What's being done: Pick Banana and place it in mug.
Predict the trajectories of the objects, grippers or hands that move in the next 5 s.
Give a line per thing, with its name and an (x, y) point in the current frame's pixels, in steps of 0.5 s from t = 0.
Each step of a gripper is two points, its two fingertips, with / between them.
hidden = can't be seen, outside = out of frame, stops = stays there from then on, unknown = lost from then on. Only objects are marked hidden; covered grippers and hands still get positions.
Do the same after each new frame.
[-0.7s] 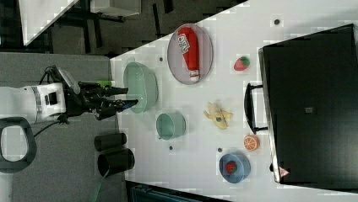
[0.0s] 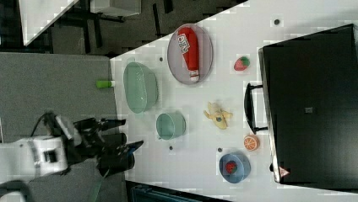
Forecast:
peeled yellow toy banana: (218, 116) (219, 116) (219, 116) (220, 116) (218, 118) (207, 121) (166, 122) (144, 125) (145, 137) (147, 129) (166, 125)
black two-finger robot gripper: (126, 122)/(143, 142) (157, 119)/(170, 131) (188, 117)/(198, 120) (219, 114)/(225, 109) (219, 117)/(224, 115) (208, 119)/(213, 121) (167, 121)/(171, 122) (146, 126)/(151, 126) (148, 138)/(151, 139) (149, 130)/(152, 130) (159, 125)/(162, 126)

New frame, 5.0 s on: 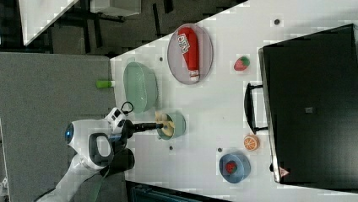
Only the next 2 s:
black two-finger robot gripper: (161, 126)/(163, 126) (141, 122)/(149, 124) (122, 119)/(135, 123) (122, 118)/(139, 131) (126, 119)/(145, 139)

